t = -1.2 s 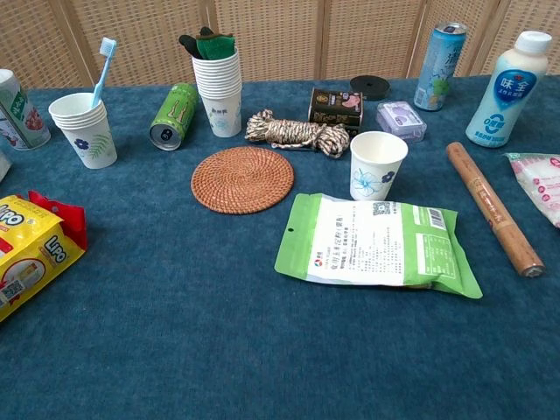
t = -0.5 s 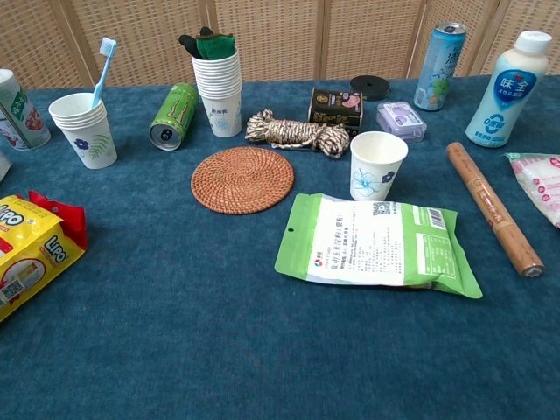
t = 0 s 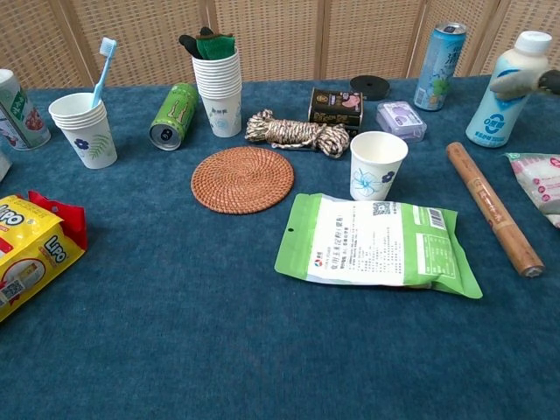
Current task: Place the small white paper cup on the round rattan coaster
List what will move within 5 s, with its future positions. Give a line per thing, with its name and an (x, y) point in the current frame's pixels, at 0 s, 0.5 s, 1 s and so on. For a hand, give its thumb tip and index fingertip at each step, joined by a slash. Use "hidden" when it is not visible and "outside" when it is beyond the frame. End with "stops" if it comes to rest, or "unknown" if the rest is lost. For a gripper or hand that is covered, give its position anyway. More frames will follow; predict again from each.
small white paper cup: (376, 165) (376, 165) (376, 165) (376, 165) (381, 171) (357, 157) (279, 129) (236, 147) (227, 154) (227, 158) (219, 153)
five-fingered robot hand: (558, 194)/(492, 87) (425, 193)/(384, 95) (386, 188)/(345, 103) (374, 186)/(345, 103) (378, 188)/(353, 140) (353, 170)/(331, 125) (271, 140)/(250, 94) (225, 157)/(207, 114) (215, 162)/(200, 122) (214, 165)/(202, 127) (211, 163)/(188, 98)

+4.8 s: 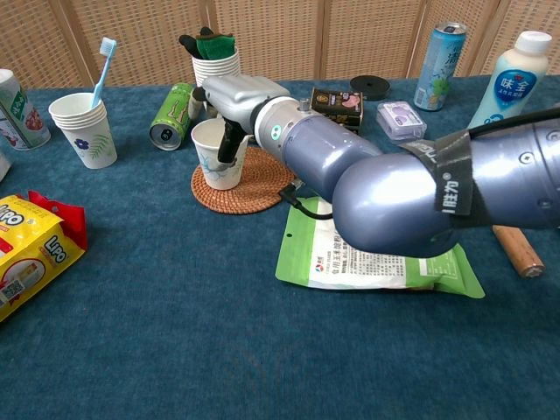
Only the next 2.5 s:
five-fingered robot hand: (213, 166)/(193, 116) (208, 157)/(181, 71) (273, 79)/(278, 1) (406, 39)/(420, 0) outside outside

